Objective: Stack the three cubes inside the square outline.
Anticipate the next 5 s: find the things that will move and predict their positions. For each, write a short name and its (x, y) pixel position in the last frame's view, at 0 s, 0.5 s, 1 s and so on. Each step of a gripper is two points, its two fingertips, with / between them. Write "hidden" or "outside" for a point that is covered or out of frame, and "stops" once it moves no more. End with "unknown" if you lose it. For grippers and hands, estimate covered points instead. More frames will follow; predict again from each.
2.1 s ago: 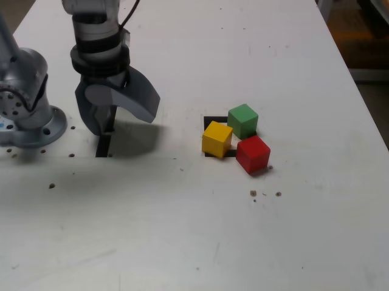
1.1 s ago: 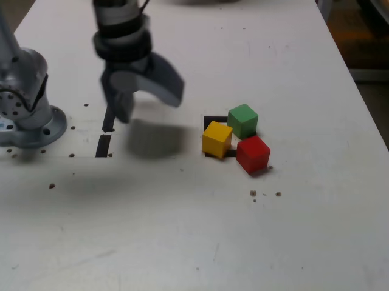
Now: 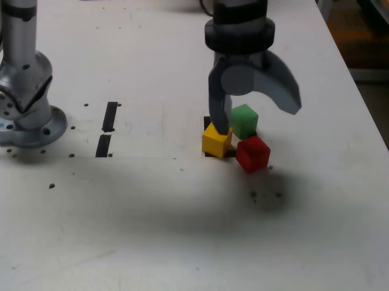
red cube: (253, 155) (253, 155) (253, 155) (254, 156) (258, 156) (271, 153) (250, 135) (229, 118) (225, 114) (231, 120) (238, 127)
yellow cube: (217, 139) (216, 139) (214, 138) (212, 136) (211, 135) (208, 135) (207, 136) (205, 137) (204, 141) (204, 146) (203, 152)
green cube: (243, 121) (243, 121) hidden hidden hidden (243, 121) (224, 113) (205, 105) (197, 101) stops
gripper: (298, 130)/(234, 127) (292, 159)/(231, 156) (296, 164)/(240, 161) (264, 169)/(243, 168) (246, 167)/(237, 167) (272, 162)/(262, 161) (284, 160)/(275, 158) (246, 124)/(238, 123) (225, 132)/(218, 132) (234, 126)/(227, 126) (249, 123)/(241, 122)

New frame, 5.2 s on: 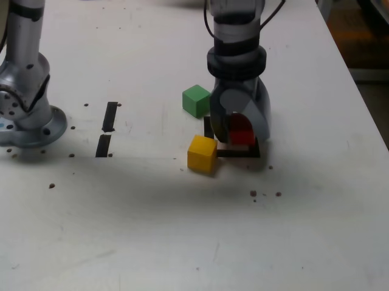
red cube: (241, 129) (234, 137) (229, 134) (231, 134) (234, 134) stops
yellow cube: (202, 154) (202, 155) (201, 156) (201, 156) (201, 156) (201, 156) (201, 156) (201, 156) (197, 155) (181, 141) (190, 100)
gripper: (245, 138)/(237, 137) (232, 147)/(225, 146) (243, 145)/(221, 143) (257, 142)/(220, 138) (271, 122)/(220, 119) (246, 113)/(191, 105) (227, 161)/(175, 145) (230, 175)/(181, 158) (215, 181)/(179, 167) (186, 169)/(174, 165) (187, 114)/(174, 112)

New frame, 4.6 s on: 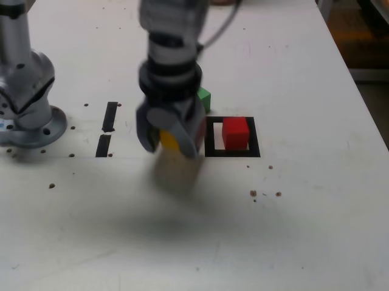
yellow cube: (174, 133) (197, 91) (227, 97) (236, 104) (237, 106) (239, 110) (241, 113) stops
gripper: (175, 152)/(164, 149) (200, 109)/(187, 107) (230, 117)/(217, 115) (246, 126)/(231, 124) (257, 128)/(231, 125) (267, 133)/(231, 129) (279, 136)/(232, 131) (279, 85)/(226, 86) (241, 64)/(188, 58) (204, 90)/(163, 63) (211, 110)/(174, 80)

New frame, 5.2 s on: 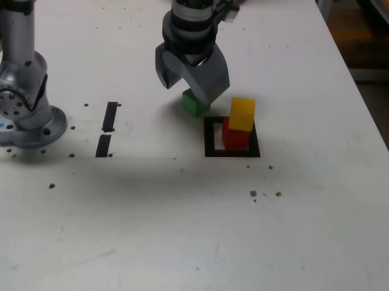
green cube: (196, 101) (196, 101) (193, 100) (189, 87) (186, 46) (206, 63) (229, 77) (238, 85) (244, 89) (247, 93) (249, 95)
gripper: (213, 113)/(176, 83) (214, 120)/(179, 93) (197, 116)/(177, 100) (185, 97)/(179, 94) (186, 50)/(178, 48) (209, 76)/(200, 75) (233, 89)/(224, 87) (245, 99)/(225, 94) (259, 107)/(234, 100) (272, 110)/(233, 100) (277, 107)/(228, 95)

